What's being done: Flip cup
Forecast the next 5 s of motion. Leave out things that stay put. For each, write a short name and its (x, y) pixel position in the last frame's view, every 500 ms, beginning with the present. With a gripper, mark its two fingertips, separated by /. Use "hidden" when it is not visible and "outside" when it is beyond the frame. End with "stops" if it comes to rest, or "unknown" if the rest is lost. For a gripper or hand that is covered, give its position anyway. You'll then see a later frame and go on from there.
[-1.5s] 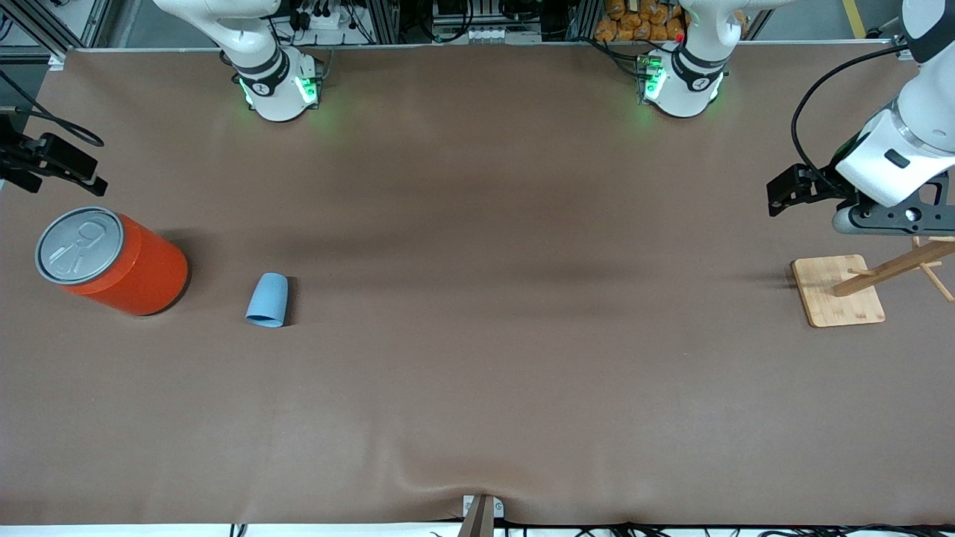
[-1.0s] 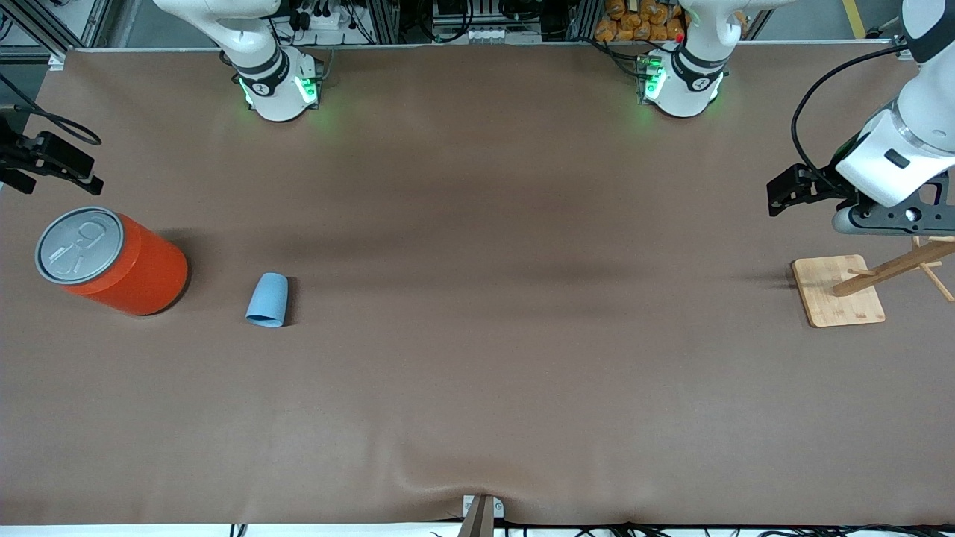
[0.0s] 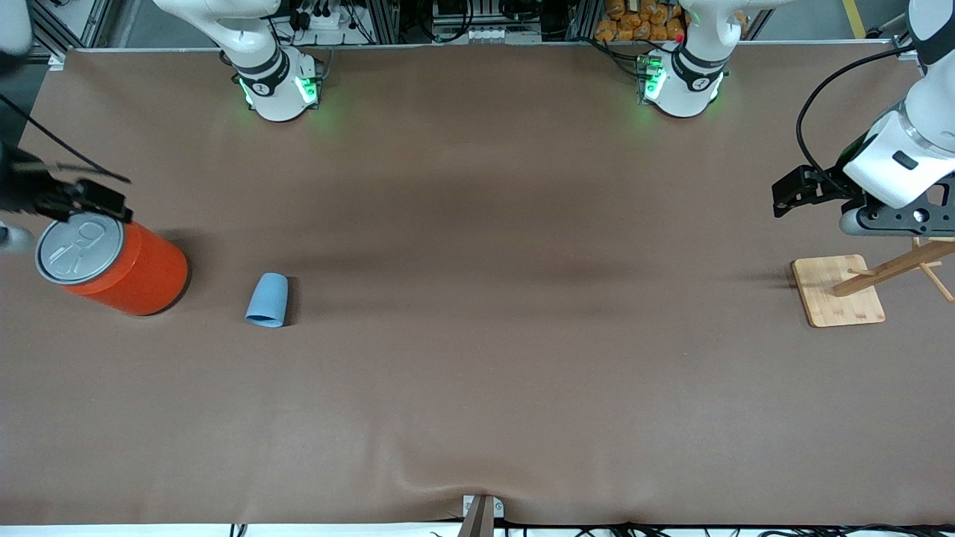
light blue cup: (269, 300) (269, 300) (269, 300) (269, 300) (279, 302) (307, 308) (335, 315) (394, 307) (481, 286) (514, 271) (521, 266)
robot's right gripper: (73, 218)/(130, 220) (132, 266)/(181, 268) (190, 299)/(234, 298) (226, 304)/(266, 302) (244, 304)/(281, 302) (257, 307)/(289, 303) (294, 319)/(327, 313) (383, 325)/(414, 306) (475, 298)/(490, 268) (518, 285)/(522, 257) (525, 278)/(527, 251)

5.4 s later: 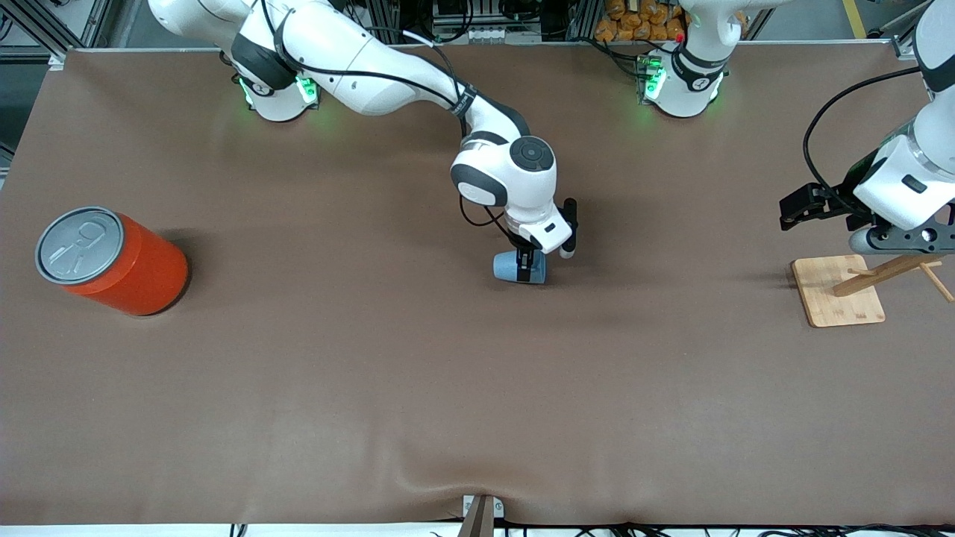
light blue cup: (521, 267) (522, 264) (523, 262) (523, 259) (524, 251) (525, 238) stops
robot's left gripper: (785, 225)/(845, 225) (783, 229)/(843, 229) (777, 243)/(834, 243) (749, 323)/(797, 323) (667, 356)/(708, 362) (576, 290)/(609, 296) (558, 239)/(589, 244) (547, 223)/(574, 223) (539, 223)/(565, 221) (515, 234)/(540, 232) (514, 235)/(522, 235)
robot's right gripper: (523, 280)/(525, 253) (524, 279)/(526, 249) (524, 283)/(527, 250) (525, 267)/(529, 232) (482, 285)/(495, 246) (384, 310)/(417, 270) (245, 331)/(299, 303) (133, 318)/(188, 308) (59, 248)/(109, 269) (53, 236)/(94, 265) (61, 207)/(104, 233)

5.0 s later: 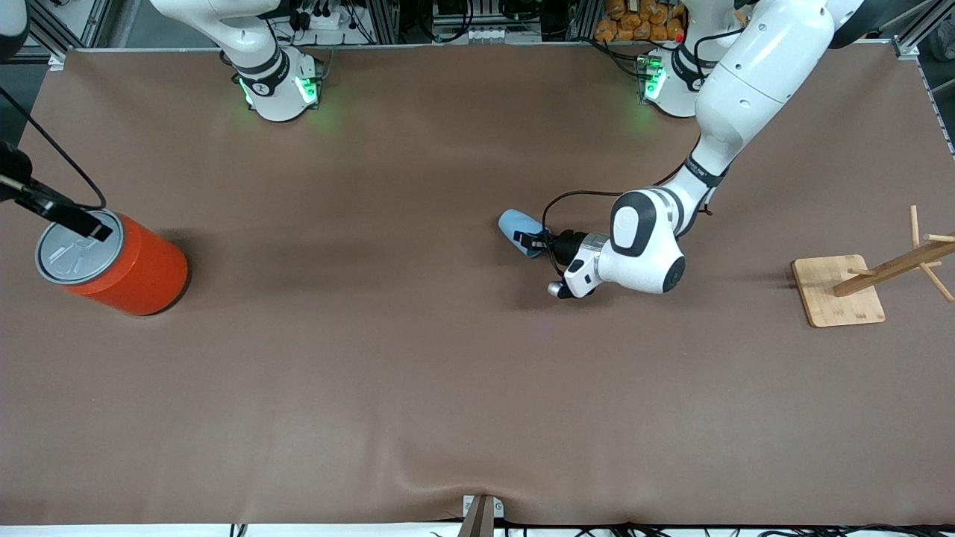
light blue cup: (522, 233) (602, 282) (683, 331) (748, 373) (734, 375) (720, 377) stops
robot's left gripper: (514, 235)/(523, 235) (538, 256)/(540, 256) (667, 328)/(669, 328) (739, 382)/(742, 382) (706, 381)/(709, 381) (721, 386)/(753, 388) (780, 326)/(833, 331) (834, 228)/(896, 232) (818, 196)/(884, 206) (829, 181)/(896, 191) (822, 178)/(888, 186)
robot's right gripper: (61, 208)/(105, 235) (14, 199)/(67, 220) outside/(55, 212) (1, 184)/(57, 201) outside/(46, 187) outside/(52, 174) outside/(55, 174) (2, 173)/(71, 179) (17, 175)/(86, 179) stops

